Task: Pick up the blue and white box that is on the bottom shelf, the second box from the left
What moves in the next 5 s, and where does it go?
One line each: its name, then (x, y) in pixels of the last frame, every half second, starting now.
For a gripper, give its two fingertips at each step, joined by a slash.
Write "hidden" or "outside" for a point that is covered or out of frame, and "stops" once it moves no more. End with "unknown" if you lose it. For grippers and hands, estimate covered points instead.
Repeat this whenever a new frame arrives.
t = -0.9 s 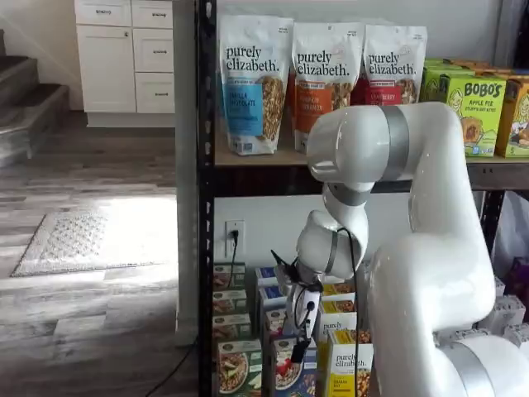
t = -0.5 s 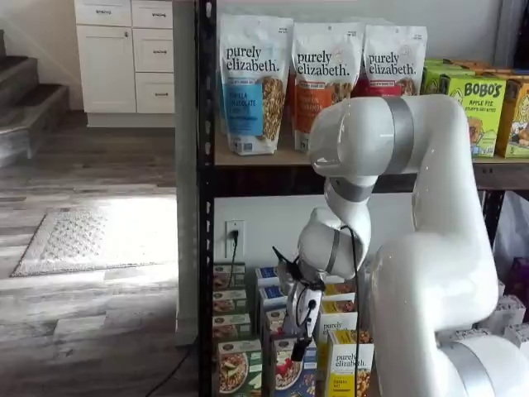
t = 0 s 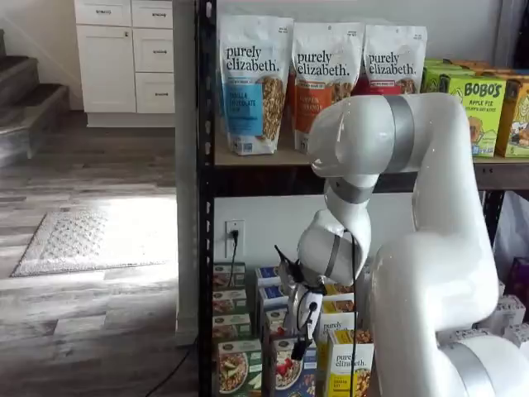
robot gripper: (296, 359)/(290, 344) (296, 358)/(290, 343) (296, 359)/(290, 344) (297, 359)/(290, 344) (298, 361)/(291, 346) (299, 363)/(292, 348) (300, 365)/(293, 350) (299, 366)/(293, 352) (299, 367)/(293, 353) (299, 367)/(294, 355) (298, 366)/(294, 357)

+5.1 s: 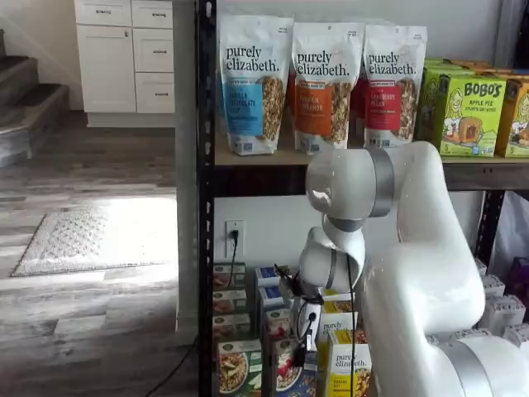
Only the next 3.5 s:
blue and white cereal box: (293, 378) (295, 382) (297, 388) (299, 395) (302, 393) (310, 380) (310, 362) (308, 342)
robot gripper: (298, 366)/(294, 357) (299, 369)/(295, 361) (299, 375)/(296, 367) (301, 383)/(297, 375) (305, 380)/(301, 372) (314, 363)/(309, 355) (314, 339)/(309, 332) (312, 317)/(308, 311)

